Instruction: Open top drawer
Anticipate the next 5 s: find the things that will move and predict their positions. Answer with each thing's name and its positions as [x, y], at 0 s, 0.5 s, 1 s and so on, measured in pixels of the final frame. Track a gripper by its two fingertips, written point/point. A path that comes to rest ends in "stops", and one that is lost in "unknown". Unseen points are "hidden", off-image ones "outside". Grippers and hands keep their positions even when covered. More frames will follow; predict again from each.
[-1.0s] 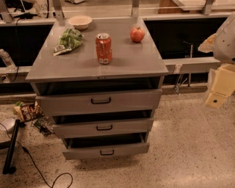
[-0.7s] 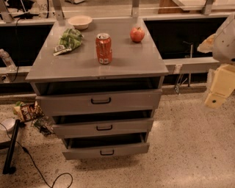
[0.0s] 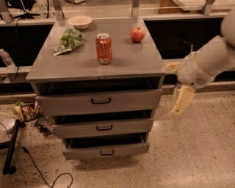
gray drawer with black handle: [100, 88] [100, 88] [100, 88] [100, 88] [100, 89] [99, 91] [99, 93] [100, 95] stops
robot gripper with yellow fingers: [162, 70]/[172, 115] [139, 81]/[148, 121] [130, 86]/[138, 123] [126, 86]/[130, 117] [124, 91]/[126, 109] [124, 94]/[125, 105] [124, 97]/[126, 106] [126, 100]/[128, 108] [128, 102]/[131, 111] [130, 101]/[136, 122] [134, 100]/[141, 128]

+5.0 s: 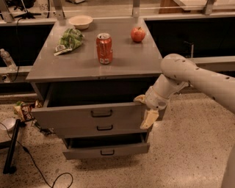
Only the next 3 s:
gray drawer with black handle: [100, 96] [100, 105] [100, 110] [100, 112] stops
robot gripper with yellow fingers: [134, 100]/[141, 128] [137, 113]/[143, 128] [144, 120]/[148, 127] [152, 122]/[156, 127] [162, 115]/[168, 130] [162, 84]/[182, 118] [169, 69]/[182, 104]

